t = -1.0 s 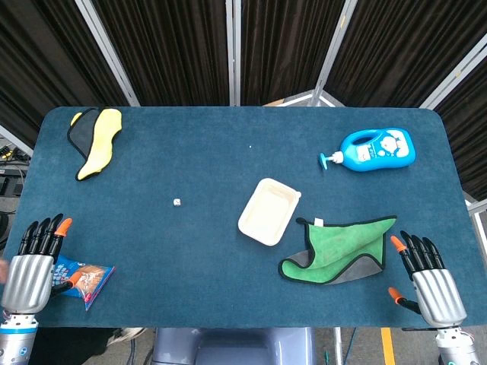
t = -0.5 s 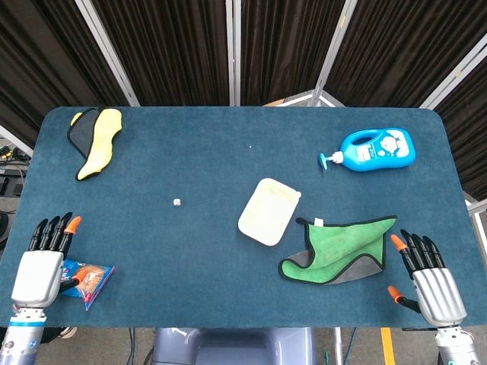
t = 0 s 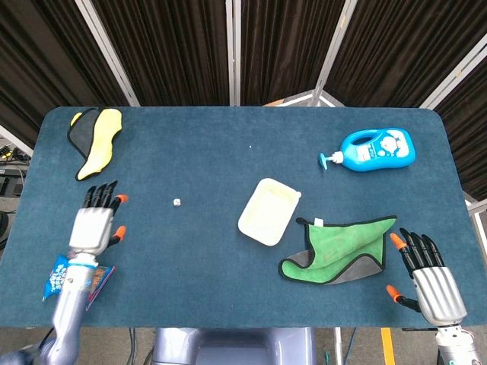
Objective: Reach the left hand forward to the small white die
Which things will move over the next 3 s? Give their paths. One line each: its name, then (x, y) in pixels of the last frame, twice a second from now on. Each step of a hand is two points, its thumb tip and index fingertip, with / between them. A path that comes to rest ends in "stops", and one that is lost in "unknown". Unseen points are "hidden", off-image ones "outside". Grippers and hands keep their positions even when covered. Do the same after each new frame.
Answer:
left robot hand: (123, 227)/(126, 198) (158, 214)/(161, 194) (172, 209)/(175, 193) (177, 207)/(179, 194) (179, 206)/(182, 196) (184, 207)/(189, 195) (175, 214)/(181, 189)

